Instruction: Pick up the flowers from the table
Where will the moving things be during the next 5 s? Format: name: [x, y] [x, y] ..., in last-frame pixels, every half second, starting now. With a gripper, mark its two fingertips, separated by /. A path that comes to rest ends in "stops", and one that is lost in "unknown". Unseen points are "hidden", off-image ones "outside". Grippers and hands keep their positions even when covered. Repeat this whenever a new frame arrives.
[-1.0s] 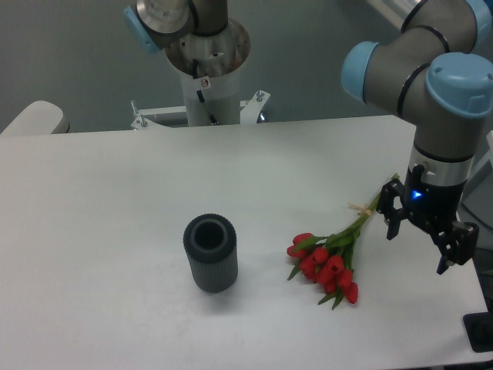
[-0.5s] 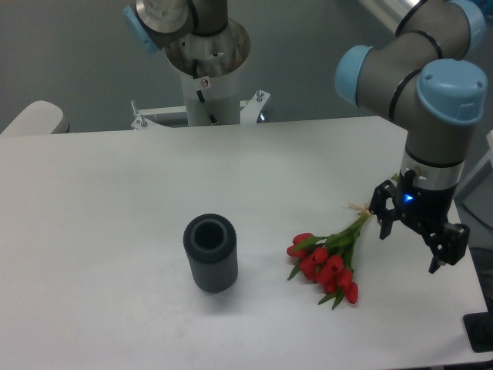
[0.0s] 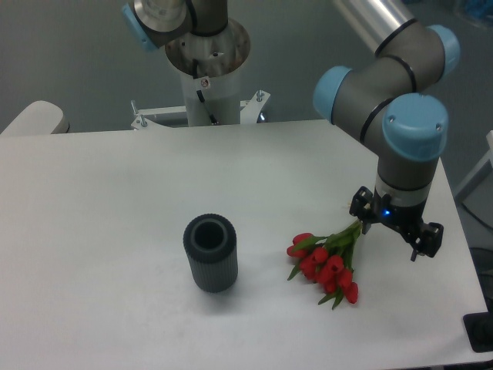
bouquet of red tulips: [336, 253] [336, 253] [336, 253] [336, 253] [336, 253] [336, 253] [336, 254] [338, 261] [340, 272] [328, 277] [334, 257]
gripper: [415, 256]/[370, 231] [398, 252]/[357, 230] [392, 238]/[354, 218] [372, 240]/[337, 220] [363, 245]/[328, 224] [357, 254]/[321, 234] [351, 255]/[331, 244] [352, 259]/[338, 251] [359, 271]/[343, 263] [337, 292]/[319, 281] [341, 275]/[320, 264]

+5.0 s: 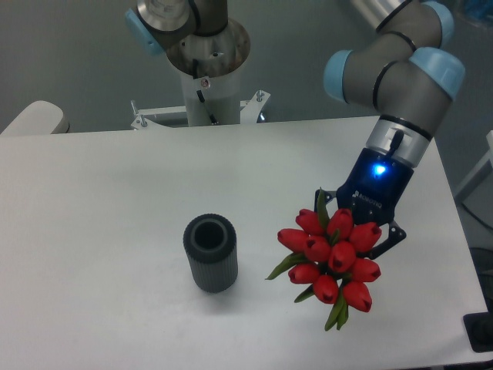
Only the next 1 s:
bouquet of red tulips: [334, 257] [330, 244] [328, 237]
gripper: [341, 275]/[320, 264] [336, 265]/[315, 253] [335, 262]/[313, 250]

